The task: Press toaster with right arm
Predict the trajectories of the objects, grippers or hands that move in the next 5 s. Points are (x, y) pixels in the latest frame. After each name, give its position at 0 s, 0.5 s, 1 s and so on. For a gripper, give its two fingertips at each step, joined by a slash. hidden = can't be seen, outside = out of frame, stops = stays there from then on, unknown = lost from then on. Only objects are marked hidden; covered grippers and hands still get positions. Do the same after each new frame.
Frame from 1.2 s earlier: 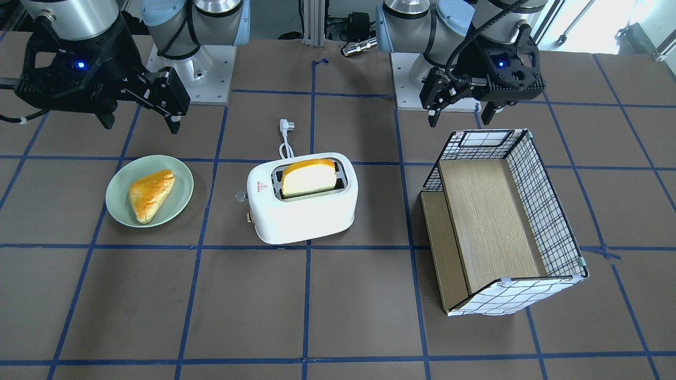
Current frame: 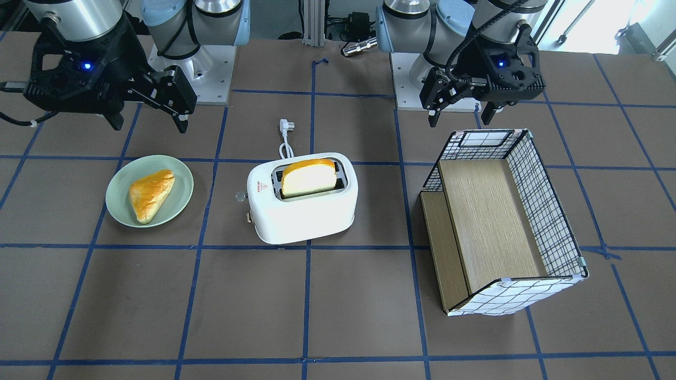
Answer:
robot's right gripper: (183, 130)/(124, 127) (184, 130)/(125, 127) (182, 133)/(130, 130) (171, 142)/(168, 142) (194, 162)/(193, 162) (222, 176)/(222, 176) (233, 191)/(233, 191) (238, 194)/(238, 194) (239, 198)/(239, 198) (240, 203)/(240, 203) (242, 206)/(242, 206)

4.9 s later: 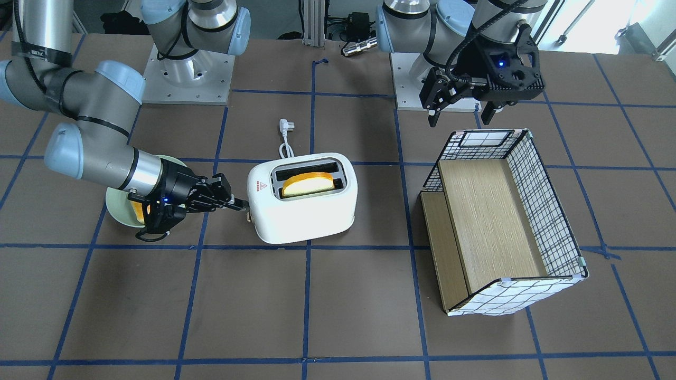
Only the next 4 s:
robot's right gripper: (242, 206)/(242, 206) (239, 207)/(239, 207) (222, 198)/(221, 198) (189, 181)/(170, 183) (154, 140)/(96, 136) (160, 139)/(100, 132) (164, 139)/(104, 133) stops

